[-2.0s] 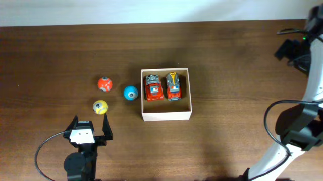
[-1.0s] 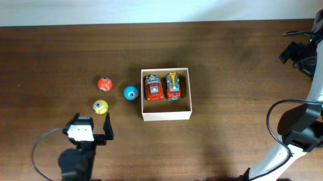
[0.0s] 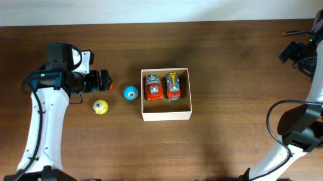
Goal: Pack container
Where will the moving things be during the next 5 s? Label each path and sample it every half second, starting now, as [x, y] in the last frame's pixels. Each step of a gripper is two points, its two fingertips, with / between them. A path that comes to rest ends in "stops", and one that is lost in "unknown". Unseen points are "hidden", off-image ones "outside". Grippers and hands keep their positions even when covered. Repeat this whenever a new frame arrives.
yellow ball: [100, 107] [100, 107] [100, 107] [101, 107] [102, 104] [107, 100] [130, 88] [142, 89] [148, 98] [154, 107] [153, 107]
robot's left gripper: [87, 84]/[111, 82] [86, 94]/[110, 90] [88, 107]/[111, 102] [94, 111]/[108, 107] [97, 108]/[106, 106] [98, 101]/[106, 98] [119, 80]/[128, 79] [150, 93]/[158, 98] [147, 93]/[156, 100] [144, 90]/[157, 101] [115, 75]/[132, 78]

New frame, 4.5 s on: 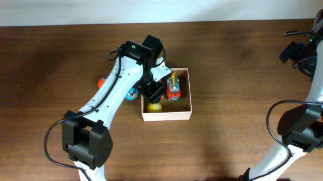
red ball: [105, 84] [104, 84] [103, 85] [102, 85] [103, 89] [107, 76] [136, 75] [162, 85] [169, 95] [167, 103] [168, 106]
robot's left gripper: [144, 90]/[157, 101] [115, 75]/[132, 78] [99, 84]/[115, 83] [98, 85]/[109, 84] [99, 90]/[108, 89] [106, 75]/[114, 75] [131, 66]/[139, 67] [165, 82]/[171, 87] [168, 92]/[174, 98] [164, 90]/[177, 103] [161, 85]/[175, 97]

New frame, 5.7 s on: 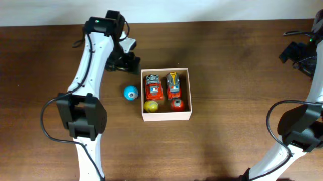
blue ball: [131, 93] [131, 93] [131, 93] [131, 93] [130, 94] [130, 94] [129, 81] [135, 69] [158, 80] [159, 96] [163, 103]
robot's left gripper: [117, 70]/[137, 74] [112, 80]/[132, 82] [114, 89]/[135, 89] [118, 93]/[135, 93] [122, 93]/[138, 92] [127, 95]/[134, 94] [126, 87]/[134, 86] [131, 64]/[139, 65] [160, 78]/[167, 82] [157, 93]/[163, 97] [159, 92]/[171, 103]

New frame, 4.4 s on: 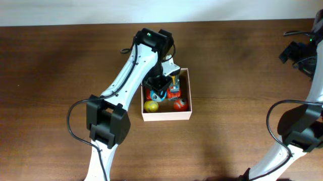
blue ball: [158, 95] [162, 102] [166, 107] stops
robot's left gripper: [157, 93]/[163, 97] [159, 93]/[170, 102] [159, 92]/[171, 103] [158, 88]/[171, 99] [134, 59]/[154, 68] [96, 49]/[122, 50] [94, 49]/[121, 48] [89, 50]/[117, 50] [76, 14]/[108, 17] [71, 40]/[104, 43] [74, 81]/[106, 84]

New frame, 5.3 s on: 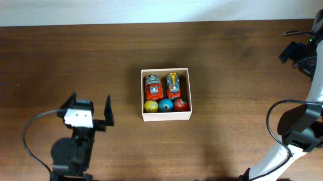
robot's left gripper: [76, 94]/[107, 96] [80, 109]/[110, 110] [85, 114]/[113, 116] stops
robot's right gripper: [285, 63]/[308, 79] [285, 63]/[308, 79] [285, 63]/[308, 79] [285, 63]/[308, 79] [285, 63]/[308, 79] [285, 63]/[308, 79] [285, 63]/[308, 79] [288, 61]/[312, 77] [271, 44]/[301, 59] [247, 35]/[279, 44] [261, 45]/[292, 58]

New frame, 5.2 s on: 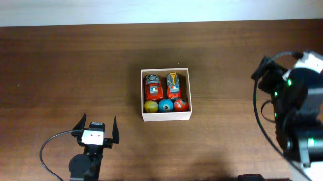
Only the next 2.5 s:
robot's right gripper: [266, 60]/[295, 74] [251, 88]/[276, 98] [246, 101]/[270, 108] [238, 108]/[261, 114] [231, 115]/[256, 117] [231, 115]/[256, 117]

